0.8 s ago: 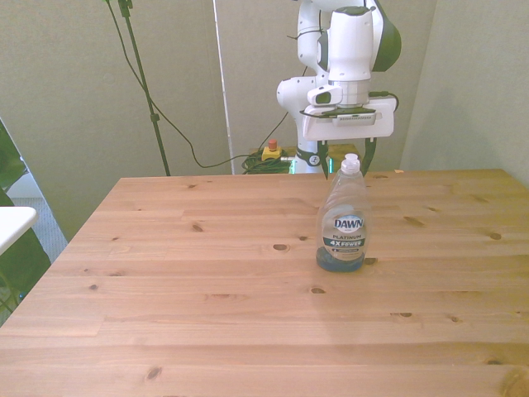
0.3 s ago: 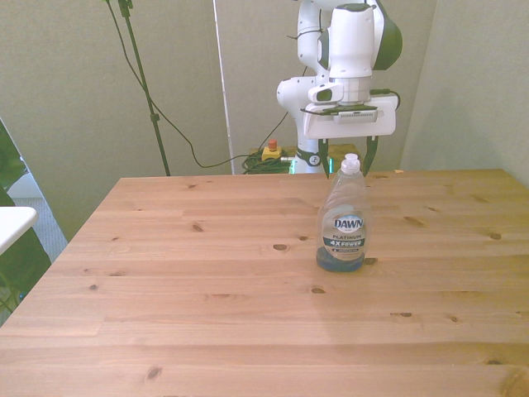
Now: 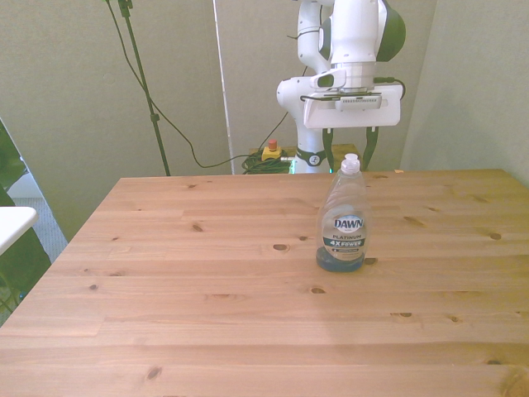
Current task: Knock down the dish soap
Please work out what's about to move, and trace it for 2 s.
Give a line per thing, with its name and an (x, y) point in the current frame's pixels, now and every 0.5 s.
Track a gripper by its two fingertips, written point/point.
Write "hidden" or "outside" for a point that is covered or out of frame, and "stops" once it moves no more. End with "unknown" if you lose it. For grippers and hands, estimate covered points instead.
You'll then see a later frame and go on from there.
clear dish soap bottle: (343, 221) (343, 221) (343, 221) (343, 282) (343, 331)
robot gripper: (333, 172)/(364, 171) (331, 184)/(355, 184) (341, 197)/(345, 197) (328, 223)/(331, 224) (317, 245)/(320, 246)

